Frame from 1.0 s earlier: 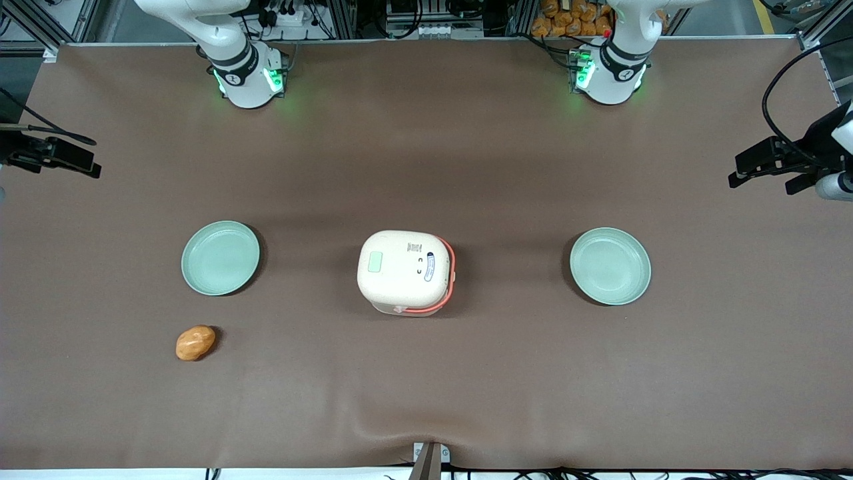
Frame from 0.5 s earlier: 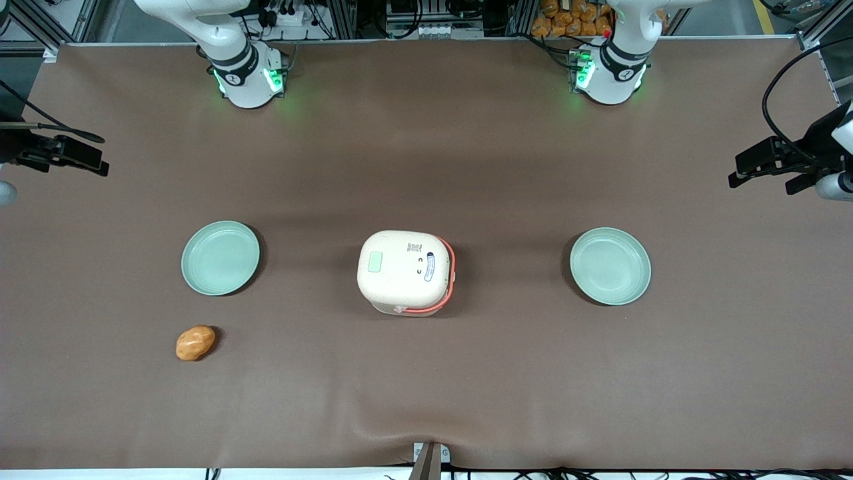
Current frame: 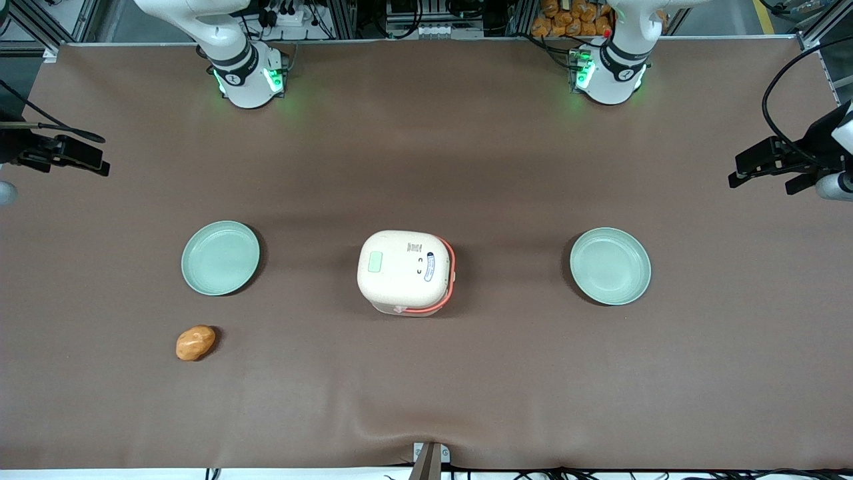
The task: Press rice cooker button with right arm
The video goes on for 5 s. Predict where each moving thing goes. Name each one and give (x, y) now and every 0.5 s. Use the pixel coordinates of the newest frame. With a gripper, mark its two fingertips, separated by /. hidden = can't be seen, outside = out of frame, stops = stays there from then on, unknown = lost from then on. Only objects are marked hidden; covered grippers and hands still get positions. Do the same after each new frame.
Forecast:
white rice cooker lid: (404, 268) (404, 268) (404, 268) (404, 268) (404, 268) (404, 268) (404, 268) (404, 268) (404, 268) (405, 267) (421, 260)
gripper: (52, 167)/(106, 170) (88, 171)/(144, 169) (218, 196)/(271, 188) (314, 225)/(336, 221) (357, 253)/(363, 253) (369, 264)/(375, 263) (372, 263)/(377, 262) (373, 262)/(378, 261) (373, 262)/(379, 262) (374, 262)/(381, 262) (343, 250)/(373, 248)

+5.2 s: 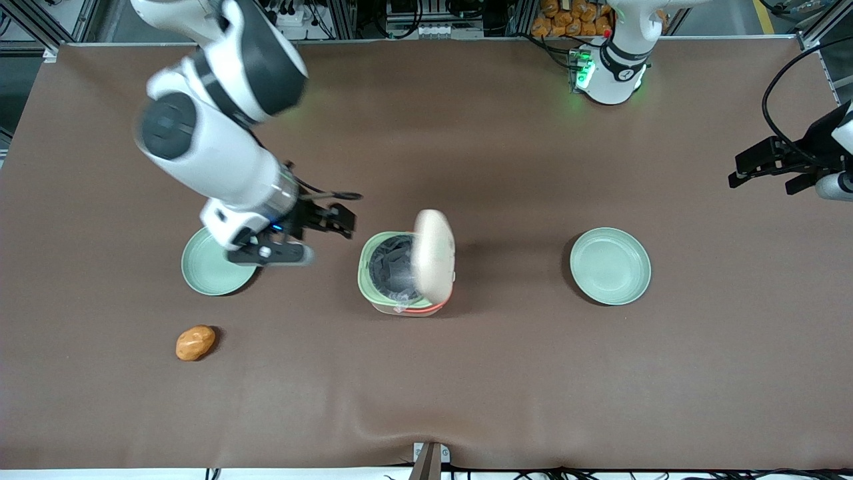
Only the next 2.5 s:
gripper: (306, 236)/(349, 235) (208, 203)/(259, 202) (95, 187)/(152, 183) (59, 183)/(121, 181) (57, 172)/(115, 170) (67, 163)/(123, 161)

